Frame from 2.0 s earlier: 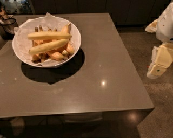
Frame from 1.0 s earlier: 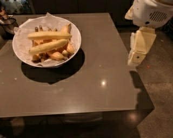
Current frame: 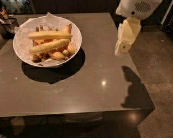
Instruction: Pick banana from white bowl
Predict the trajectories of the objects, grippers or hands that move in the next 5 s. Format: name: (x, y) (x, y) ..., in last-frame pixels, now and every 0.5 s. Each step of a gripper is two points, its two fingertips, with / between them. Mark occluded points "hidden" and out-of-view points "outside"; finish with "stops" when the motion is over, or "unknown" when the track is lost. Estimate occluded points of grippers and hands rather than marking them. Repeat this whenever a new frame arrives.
robot gripper: (119, 54)/(117, 13) (103, 40)/(103, 3) (96, 36)/(97, 1) (77, 36)/(80, 1) (67, 36)/(70, 2) (59, 35)/(62, 3) (49, 32)/(51, 5) (43, 33)/(46, 8) (40, 34)/(43, 11) (39, 35)/(41, 14) (39, 37)/(41, 17)

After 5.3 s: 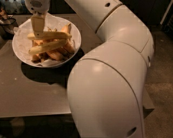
long yellow banana: (49, 36) (49, 36) (49, 36) (49, 36) (49, 35) (49, 34) (48, 32) (44, 32) (35, 28) (30, 23) (27, 24)
speckled yellow banana: (48, 47) (48, 47) (48, 47) (48, 47) (48, 47) (48, 48) (48, 48) (46, 54) (45, 57) stops
robot gripper: (39, 39)/(41, 18) (40, 41)/(42, 21) (41, 43)/(42, 25) (41, 42)/(42, 29) (41, 41)/(42, 32) (41, 40)/(42, 32) (42, 38)/(43, 30) (40, 38)/(42, 29) (34, 37)/(36, 27) (30, 33)/(32, 22) (28, 35)/(30, 23)

